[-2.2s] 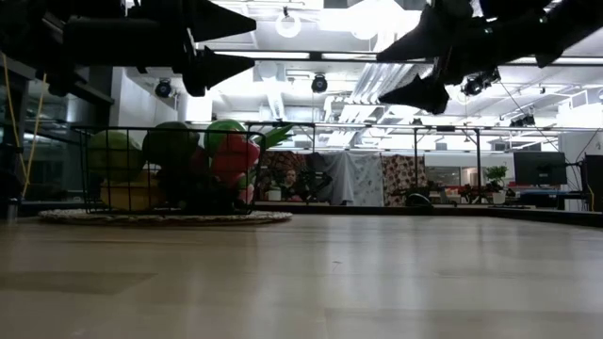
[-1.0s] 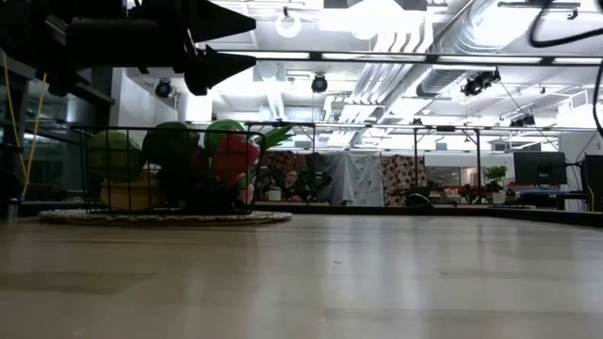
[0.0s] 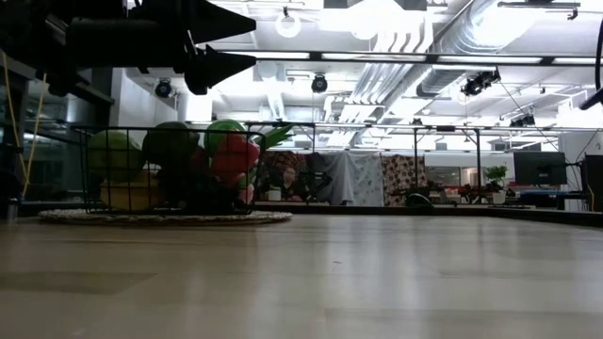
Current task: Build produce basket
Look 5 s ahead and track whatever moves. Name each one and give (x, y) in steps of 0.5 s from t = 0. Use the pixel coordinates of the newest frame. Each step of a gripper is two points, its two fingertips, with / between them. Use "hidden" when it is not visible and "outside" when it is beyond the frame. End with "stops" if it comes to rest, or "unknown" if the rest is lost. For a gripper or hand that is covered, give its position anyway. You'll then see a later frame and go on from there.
pink peach: hidden hidden hidden (381, 122) (345, 104) (341, 90) (341, 93) (321, 94) (234, 87) (190, 89) (187, 98)
robot's left gripper: (255, 59)/(257, 28) (253, 61)/(258, 33) (242, 20)/outside (239, 19)/outside (236, 43)/(232, 5) (231, 39)/(228, 3) (231, 39)/(228, 3) (204, 10)/outside (190, 0)/outside stops
robot's right gripper: outside outside outside (367, 98)/(363, 118) (352, 92)/(351, 109) (346, 75)/(344, 93) (346, 73)/(343, 91) (337, 82)/(339, 99) (232, 73)/(241, 87) (185, 74)/(196, 89) (188, 86)/(202, 102)

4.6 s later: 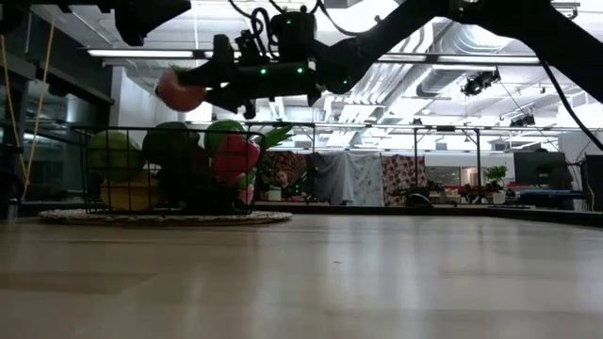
pink peach: (182, 89) (188, 101) (186, 117) stops
robot's left gripper: (190, 2)/outside (190, 2)/outside (190, 3)/outside (191, 5)/outside (197, 14)/outside (206, 9)/outside (206, 1)/outside (206, 4)/outside (206, 5)/outside stops
robot's right gripper: (184, 76)/(195, 92) (189, 87)/(203, 104) (190, 72)/(207, 98) (245, 80)/(258, 102) (357, 34)/(349, 73) (372, 28)/(360, 69) (371, 27)/(360, 72) (558, 104)/(553, 146) outside outside outside

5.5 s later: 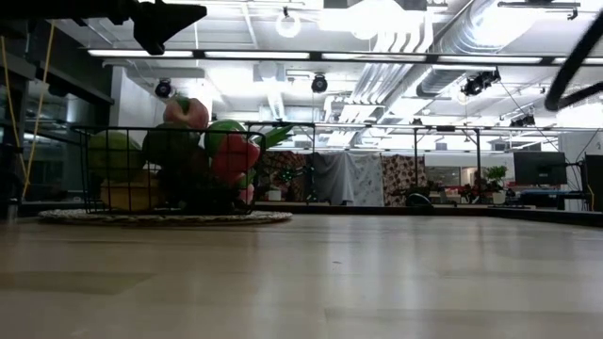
dark round mangosteen: hidden (560, 115) (413, 127) (463, 151) (451, 126) (423, 87) (397, 55) (363, 51) (280, 68) (242, 76) (204, 85)
robot's left gripper: (207, 10)/outside (207, 10)/outside (206, 17)/outside (206, 27)/outside (206, 20)/outside (207, 15)/outside (207, 14)/outside (207, 14)/outside outside outside outside
robot's right gripper: outside outside (411, 120)/(399, 146) (444, 117)/(437, 128) (423, 94)/(419, 113) (397, 50)/(393, 68) (397, 49)/(393, 68) (367, 39)/(368, 57) (267, 64)/(274, 80) (226, 53)/(239, 69) (204, 67)/(215, 84)

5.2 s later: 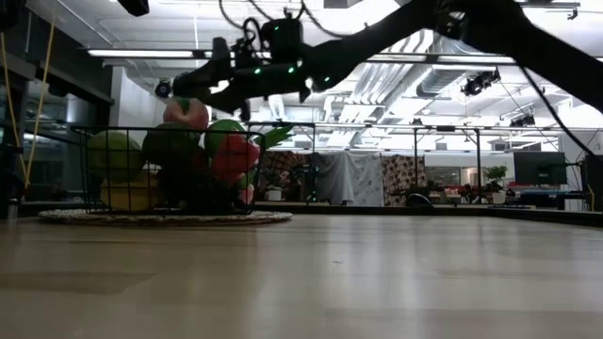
dark round mangosteen: (189, 89) (182, 92) (174, 96) hidden hidden hidden hidden hidden hidden hidden hidden
robot's left gripper: outside outside outside outside outside outside outside outside (197, 40)/(185, 10) (184, 41)/(172, 18) (162, 30)/(162, 29)
robot's right gripper: (186, 76)/(197, 94) (180, 91)/(193, 109) (173, 89)/(185, 107) (164, 83)/(181, 109) (186, 74)/(199, 98) (251, 67)/(261, 86) (365, 27)/(364, 57) outside/(402, 39) (409, 18)/(396, 57) (406, 24)/(394, 63) (406, 24)/(394, 62)

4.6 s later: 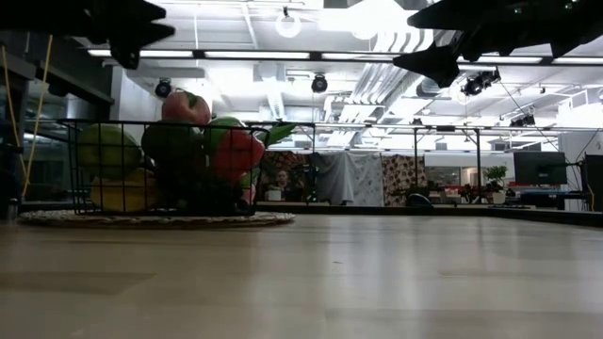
robot's left gripper: (177, 35)/(169, 19) (161, 38)/(161, 38) (153, 50)/(153, 49) (150, 56)/(150, 56) (150, 68)/(150, 68) stops
robot's right gripper: (406, 24)/(394, 63) (406, 24)/(394, 62) (406, 24)/(394, 62) (406, 24)/(394, 64) (406, 22)/(394, 64) (403, 27)/(394, 63) (436, 52)/(432, 79) (457, 75)/(448, 101) (465, 81)/(464, 83) (464, 90)/(464, 90) (465, 91)/(465, 91)

